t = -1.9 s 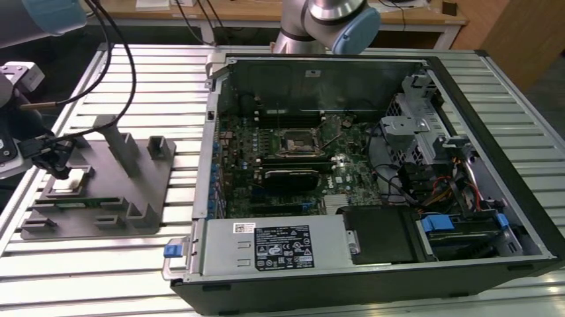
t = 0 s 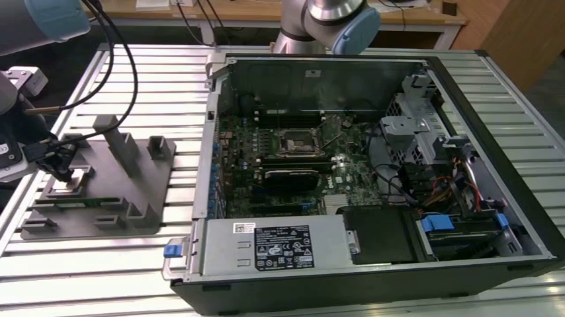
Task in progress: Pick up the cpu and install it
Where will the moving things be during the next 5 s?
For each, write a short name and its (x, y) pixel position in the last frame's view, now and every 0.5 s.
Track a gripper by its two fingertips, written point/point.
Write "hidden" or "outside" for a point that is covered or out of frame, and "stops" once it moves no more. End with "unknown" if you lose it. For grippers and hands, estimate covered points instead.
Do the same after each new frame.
gripper: (68, 177)/(68, 177) (71, 177)/(65, 177) (76, 177)/(60, 177) (81, 177)/(54, 176) (82, 177)/(52, 176) (83, 177)/(53, 176) (84, 177)/(53, 178) stops

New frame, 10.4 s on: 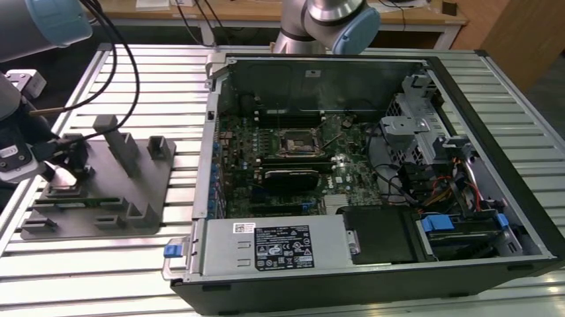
silver square CPU: (64, 178) (60, 174) (56, 169) (51, 165) (47, 160) (42, 156) (36, 150) (30, 144) (24, 138) (18, 132) (12, 125)
gripper: (82, 176)/(57, 177) (80, 174)/(54, 175) (75, 168)/(48, 169) (71, 164)/(44, 165) (68, 160)/(40, 161) (64, 155)/(36, 156) (59, 150)/(30, 151) (54, 144)/(25, 145) (49, 138)/(18, 139) (43, 132)/(12, 132) (37, 125)/(5, 126)

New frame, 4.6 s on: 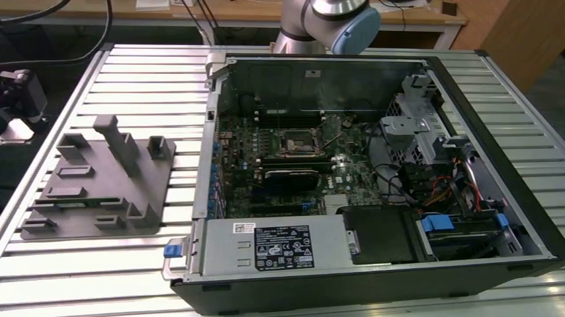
silver square CPU: (17, 130) (11, 123) (6, 117) (2, 111) (0, 106) (0, 103) (0, 101) stops
gripper: (42, 130)/(11, 131) (36, 124)/(4, 124) (31, 117)/outside (26, 111)/outside (20, 105)/outside (16, 99)/outside (14, 97)/outside (14, 97)/outside (16, 97)/outside (19, 97)/outside (22, 97)/outside

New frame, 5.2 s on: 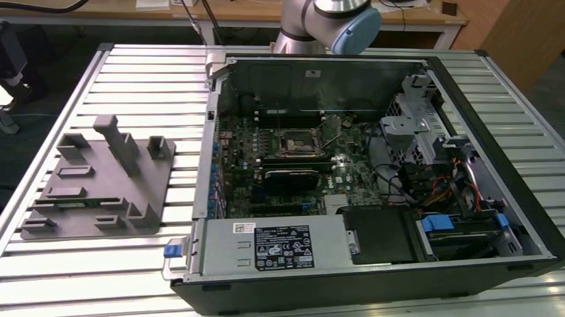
silver square CPU: (1, 97) (3, 96) (5, 96) (9, 96) (12, 96) (16, 96) (20, 96) (24, 96) (28, 96) (32, 96) (36, 96)
gripper: (23, 97)/outside (26, 97)/outside (30, 97)/outside (33, 97)/outside (38, 97)/(3, 97) (42, 97)/(7, 97) (46, 97)/(11, 97) (50, 97)/(16, 97) (55, 97)/(20, 97) (59, 97)/(24, 97) (62, 96)/(27, 97)

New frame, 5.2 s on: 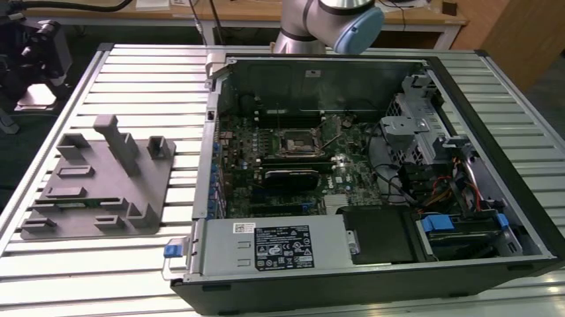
silver square CPU: (37, 96) (42, 96) (46, 96) (50, 96) (55, 96) (59, 96) (62, 96) (66, 96) (69, 96) (73, 96) (76, 96)
gripper: (64, 96)/(29, 97) (68, 96)/(34, 97) (72, 96)/(38, 97) (76, 96)/(42, 97) (80, 96)/(46, 97) (84, 96)/(50, 97) (87, 96)/(53, 97) (90, 96)/(56, 97) (93, 96)/(59, 97) (96, 96)/(62, 97) (99, 96)/(65, 97)

